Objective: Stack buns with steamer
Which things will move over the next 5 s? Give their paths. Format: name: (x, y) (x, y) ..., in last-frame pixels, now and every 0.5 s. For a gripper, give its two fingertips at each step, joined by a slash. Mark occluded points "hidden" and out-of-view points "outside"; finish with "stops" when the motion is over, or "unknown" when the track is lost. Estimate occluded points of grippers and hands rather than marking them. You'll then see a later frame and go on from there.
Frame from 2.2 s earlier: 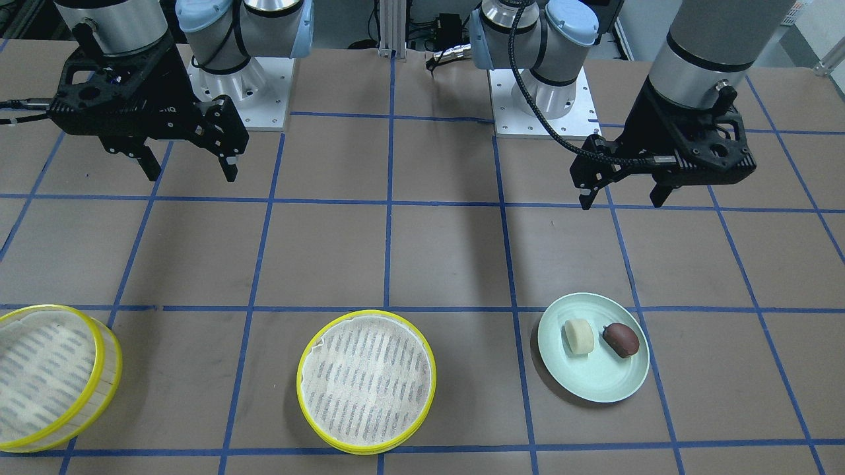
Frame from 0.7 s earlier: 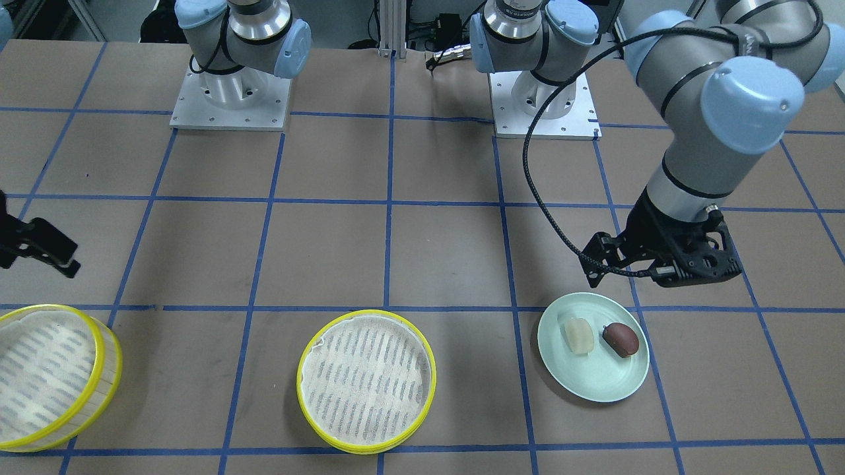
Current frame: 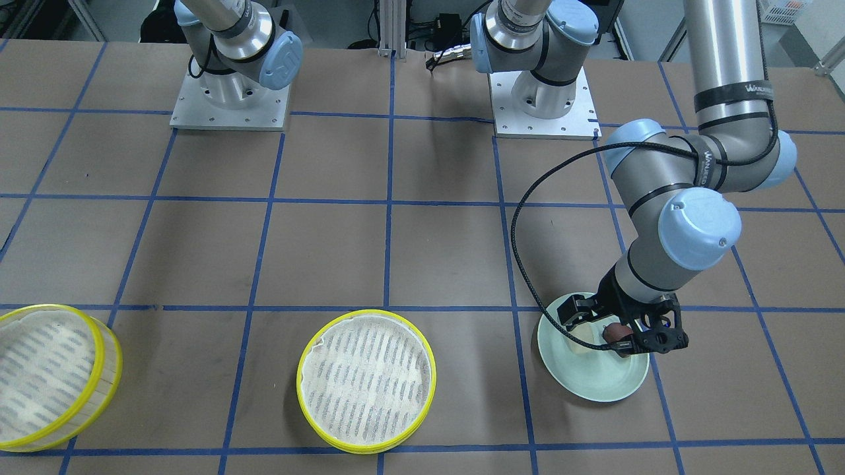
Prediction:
white bun: (578, 336) hidden hidden hidden hidden hidden hidden (413, 369) (412, 367) (412, 367) hidden
yellow steamer tray with white liner: (42, 377) (42, 377) (42, 377) (42, 373) (41, 368) (41, 363) (49, 350) (63, 339) (144, 343) (278, 348) (342, 357)
robot's left gripper: (613, 327)/(565, 333) (595, 341)/(558, 345) (590, 354)/(582, 356) (549, 371)/(544, 372) (451, 383)/(448, 383) (414, 379)/(411, 379) (416, 371)/(401, 375) (436, 363)/(389, 374) (508, 367)/(457, 377) (634, 357)/(581, 365) (634, 334)/(590, 348)
robot's right gripper: outside outside outside outside outside outside outside outside (70, 314)/(64, 313) (218, 314)/(213, 312) (291, 323)/(287, 321)

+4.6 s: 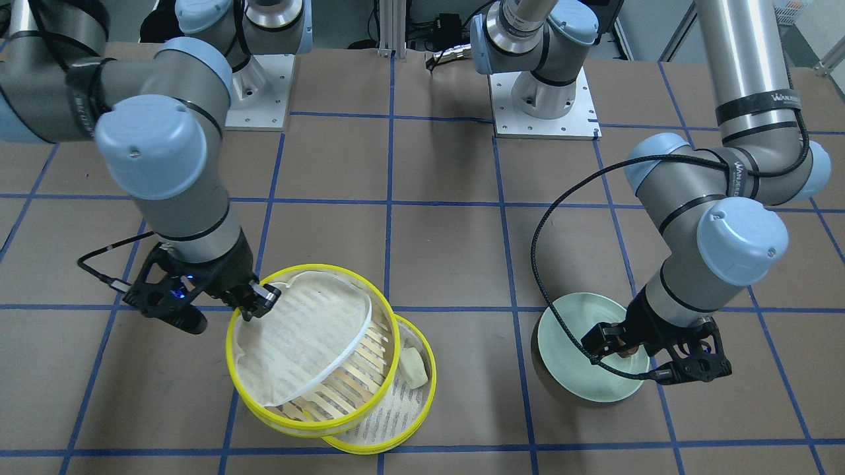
brown bun: (621, 340) (621, 340) (619, 340) (618, 342) (616, 348) (613, 353) (608, 358) (603, 363) (543, 360) (482, 357) (428, 353)
yellow steamer tray with white liner: (314, 350) (351, 359) (357, 364) (358, 368) stops
robot's left gripper: (642, 352)/(590, 360) (635, 330)/(593, 347) (639, 326)/(601, 347) (628, 333)/(598, 351) (615, 343)/(607, 348) (610, 358)/(604, 363) (602, 360)/(598, 363) (601, 365)/(596, 367) (590, 369)/(586, 372) (495, 366)/(490, 368) (423, 353)/(417, 355)
robot's right gripper: (247, 315)/(242, 313) (296, 328)/(291, 325) (302, 330)/(297, 328) (302, 338)/(297, 336) (306, 339)/(301, 337) (308, 339)/(304, 337) (309, 339)/(304, 337) (316, 343)/(296, 333) (315, 327)/(266, 306) (257, 183)/(193, 171) (228, 130)/(157, 119)

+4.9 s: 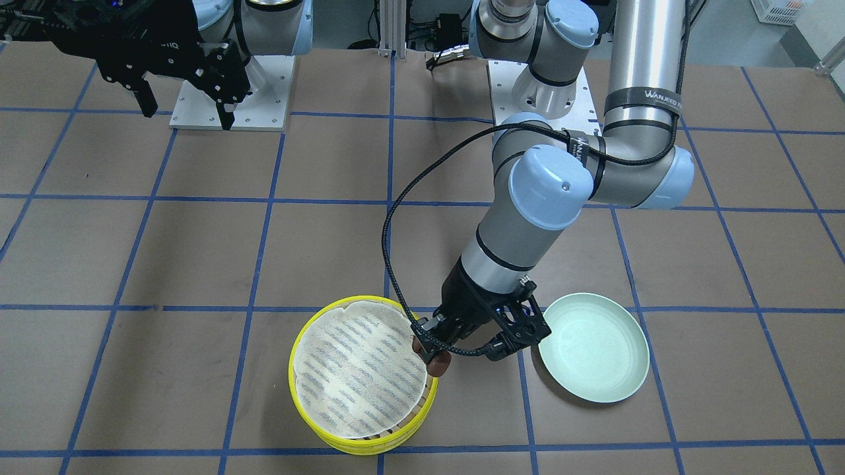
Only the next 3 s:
brown bun: (432, 355) (412, 346) (404, 343) stops
robot's left gripper: (433, 356)/(427, 358) (397, 345)/(391, 348) (413, 333)/(371, 351) (453, 333)/(404, 349) (549, 286)/(491, 296) (611, 200)/(549, 210) (624, 163)/(563, 171)

